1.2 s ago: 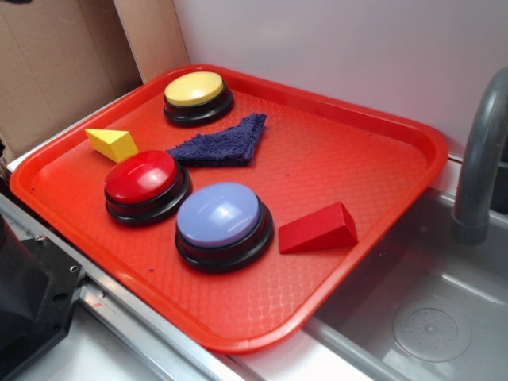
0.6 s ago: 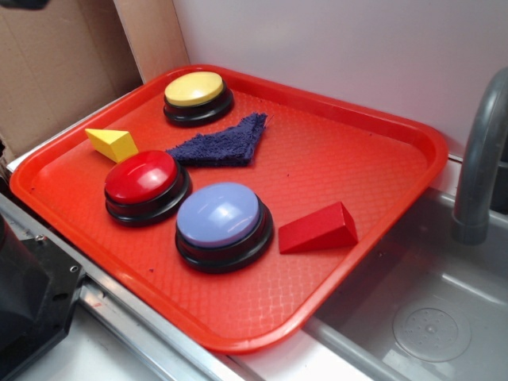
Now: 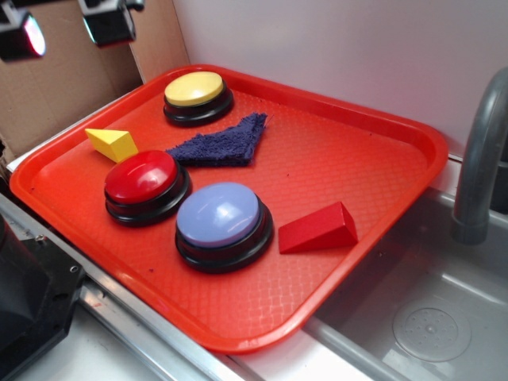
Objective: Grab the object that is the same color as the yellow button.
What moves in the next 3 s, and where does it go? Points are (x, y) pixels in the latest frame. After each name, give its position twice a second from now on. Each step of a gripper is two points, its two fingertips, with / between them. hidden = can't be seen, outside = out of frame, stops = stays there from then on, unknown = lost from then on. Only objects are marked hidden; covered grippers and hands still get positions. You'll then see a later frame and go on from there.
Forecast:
yellow wedge block: (113, 144) (113, 144) (113, 144) (113, 144) (116, 129) (119, 109) (121, 97)
robot's right gripper: (34, 55)/(107, 40) (59, 108)/(120, 85) (78, 139)/(128, 114) (90, 156)/(134, 129) (101, 160)/(130, 142) (98, 148)/(129, 134) (127, 91)/(165, 86)

